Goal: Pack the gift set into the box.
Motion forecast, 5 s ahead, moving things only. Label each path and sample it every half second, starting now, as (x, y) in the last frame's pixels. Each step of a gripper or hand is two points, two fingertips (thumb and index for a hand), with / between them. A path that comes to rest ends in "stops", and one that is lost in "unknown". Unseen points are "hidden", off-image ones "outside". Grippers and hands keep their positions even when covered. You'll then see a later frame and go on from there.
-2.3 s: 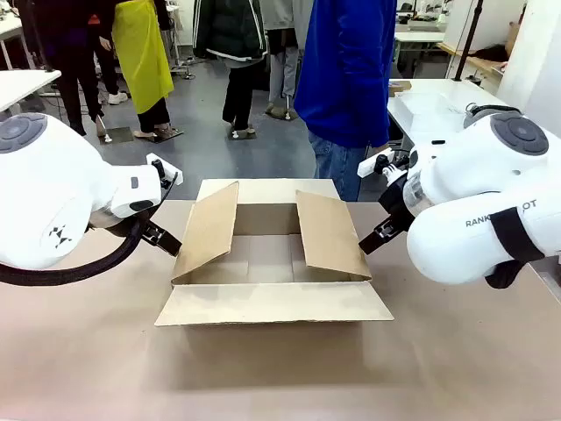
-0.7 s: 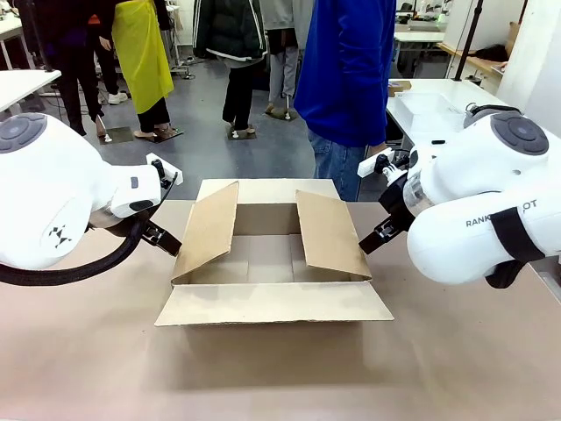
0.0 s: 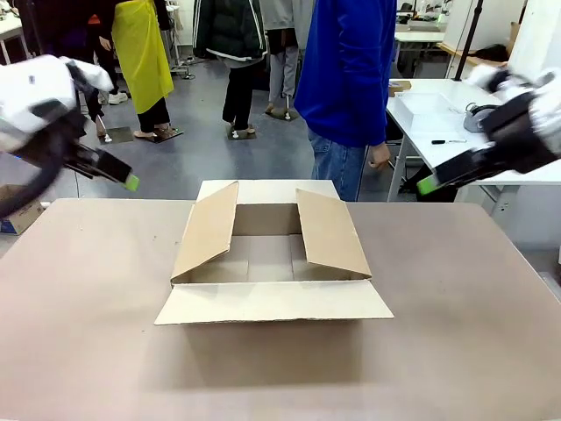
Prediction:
hand on the left: (388, 160)/(379, 168) (411, 152)/(408, 159) (433, 144)/(438, 151) (456, 137)/(467, 142) (443, 123)/(452, 126) (432, 112)/(439, 115) (449, 99)/(459, 104) outside outside outside outside
robot's left gripper: (131, 183)/(94, 172) outside outside outside outside (127, 204)/(106, 224) (148, 215)/(124, 233) (189, 217)/(155, 222) (219, 221)/(181, 214) (229, 213)/(189, 212) (255, 213)/(212, 215)
robot's right gripper: (458, 183)/(427, 184) outside outside outside outside (415, 221)/(378, 215) (383, 244)/(347, 244) (385, 242)/(348, 242) (371, 226)/(332, 200) (354, 217)/(314, 194) (357, 212)/(318, 188)

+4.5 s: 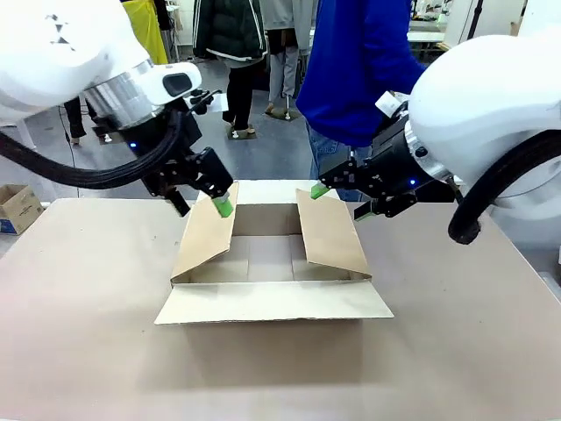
brown cardboard box: (273, 257) (273, 257) (264, 259) (257, 259) stops
robot's left gripper: (229, 213)/(189, 212) (255, 213)/(212, 215) (239, 221)/(195, 217) (226, 227)/(182, 219) (224, 217)/(180, 207) (222, 219)/(177, 208) (227, 234)/(183, 222) (226, 237)/(183, 224) (219, 228)/(175, 215) (184, 196)/(135, 186) (148, 208)/(102, 213)

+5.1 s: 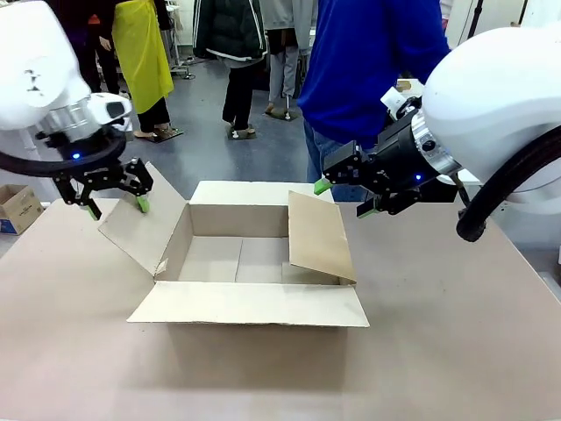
white plastic basket: hidden hidden hidden hidden hidden (438, 77) hidden hidden (377, 101) hidden (361, 111)
gray CAMPUS pencil pouch: hidden hidden hidden hidden hidden (427, 68) hidden hidden hidden hidden (368, 107)
hand on the left: outside outside outside outside outside (439, 67)/(447, 76) (410, 73)/(415, 84) (383, 83)/(380, 94) outside outside (332, 90)/(334, 107)
hand on the right: outside outside outside outside outside (412, 57)/(422, 58) (412, 63)/(422, 63) (404, 70)/(416, 72) outside outside outside
robot's left gripper: (144, 210)/(99, 218) (139, 220)/(100, 233) (141, 216)/(100, 229) stops
robot's right gripper: (357, 213)/(318, 190) (357, 214)/(318, 190) (313, 217)/(265, 211) (313, 217)/(265, 211) (308, 216)/(261, 215) (342, 218)/(297, 219) (315, 221)/(273, 223) (317, 224)/(276, 228) (332, 218)/(291, 226) (358, 197)/(315, 205) (416, 208)/(367, 207)

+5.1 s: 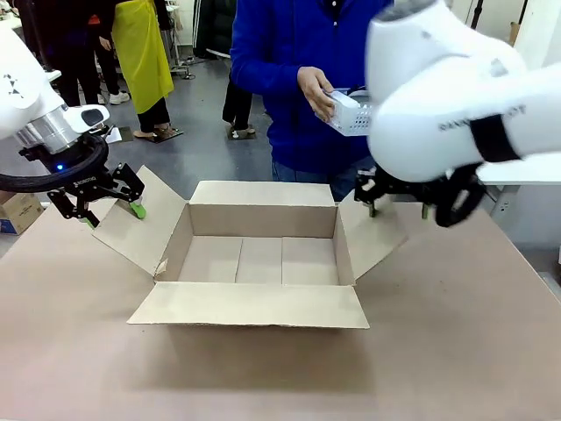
white plastic basket: (361, 111) (352, 120) (335, 122) (294, 128) (249, 196) (253, 251) stops
gray CAMPUS pencil pouch: (368, 107) (359, 117) (344, 117) (305, 121) (265, 188) (273, 253) stops
small white box: (343, 107) (316, 114) (298, 115) (253, 120) (204, 185) (211, 250) stops
hand on the left: (332, 90)/(334, 107) (307, 96)/(303, 114) (289, 96)/(280, 112) (243, 101)/(231, 111) (190, 166)/(175, 173) (209, 227)/(182, 246) (248, 149)/(249, 165) outside outside outside outside
hand on the right: outside (395, 105)/(402, 114) (384, 108)/(392, 119) (356, 110)/(363, 125) (323, 175)/(331, 189) (323, 232)/(331, 251) (309, 147)/(301, 168) (324, 178)/(325, 190) (334, 197)/(341, 205) (335, 199)/(342, 208) (331, 202)/(339, 210)
robot's left gripper: (140, 216)/(99, 228) (140, 216)/(99, 228) (140, 216)/(99, 228) (140, 216)/(99, 228) (140, 216)/(99, 228) (140, 216)/(99, 228) (140, 216)/(99, 228) (110, 200)/(82, 220) outside outside outside
robot's right gripper: (425, 219)/(376, 214) (427, 231)/(379, 223) (428, 227)/(380, 220) (428, 227)/(380, 221) (428, 227)/(380, 221) (428, 227)/(380, 221) (428, 227)/(380, 221) (443, 223)/(398, 204) (511, 235)/(501, 193) (500, 230)/(479, 192) (506, 229)/(484, 191)

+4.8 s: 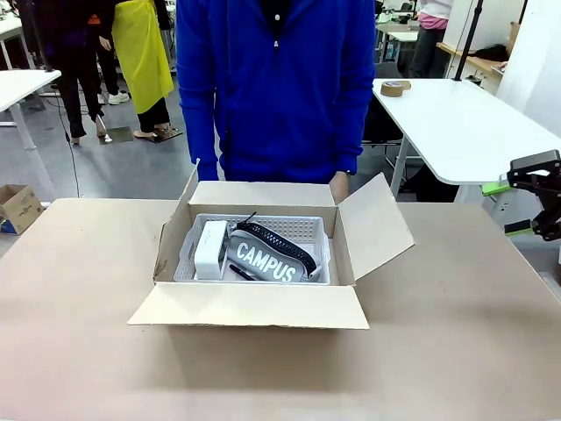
brown cardboard box: (254, 259) (254, 259) (254, 259) (255, 260) (259, 261) (269, 265) stops
hand on the left: outside outside (195, 198)/(202, 230) (159, 220)/(180, 252) (124, 245)/(155, 276) (191, 221)/(179, 243) (233, 204)/(198, 208) (244, 199)/(205, 194) (243, 199)/(211, 207) stops
hand on the right: (334, 200)/(341, 209) (328, 204)/(336, 212) (322, 208)/(331, 215) (321, 209)/(338, 222) (322, 211)/(347, 231) (313, 223)/(335, 236) (315, 235)/(335, 251) (313, 221)/(334, 242) (309, 205)/(330, 228) stops
robot's left gripper: outside outside outside outside outside outside outside outside (109, 226)/(125, 232) (141, 244)/(161, 242) (210, 229)/(233, 203)
robot's right gripper: (505, 229)/(484, 191) (506, 229)/(485, 191) (506, 229)/(485, 191) (506, 229)/(485, 191) (506, 229)/(485, 191) (506, 229)/(485, 191) (506, 229)/(485, 191) (506, 229)/(485, 191) (364, 211)/(334, 199) (324, 220)/(299, 216) (290, 160)/(277, 174)

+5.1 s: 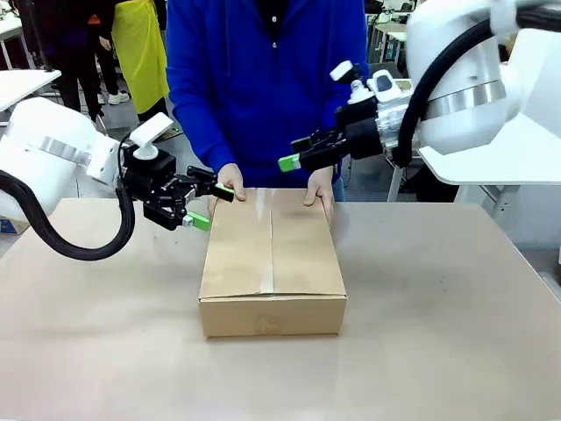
brown tape roll: hidden hidden (392, 89) (392, 89) (392, 89) (392, 89) (392, 89) (392, 89) (392, 89) (392, 88) (370, 107)
hand on the left: (243, 199)/(212, 210) (243, 199)/(212, 210) (243, 199)/(212, 210) (243, 200)/(213, 208) (243, 200)/(213, 206) (243, 200)/(213, 206) (239, 185)/(220, 189) (272, 174)/(257, 180) (313, 167)/(302, 174) (348, 160)/(339, 170) (347, 146)/(344, 156)
hand on the right: (308, 203)/(330, 225) (308, 203)/(330, 225) (308, 203)/(329, 225) (308, 203)/(328, 223) (308, 203)/(328, 222) (308, 203)/(328, 222) (309, 189)/(322, 199) (330, 156)/(342, 159) (357, 119)/(368, 117) (379, 89)/(391, 83) (360, 101)/(373, 102)
robot's left gripper: (211, 225)/(234, 195) (213, 227)/(234, 197) (223, 225)/(230, 196) (230, 242)/(236, 213) stops
robot's right gripper: (293, 149)/(283, 164) (296, 163)/(292, 183) (290, 190)/(297, 219) (289, 211)/(296, 236) (303, 225)/(311, 247) stops

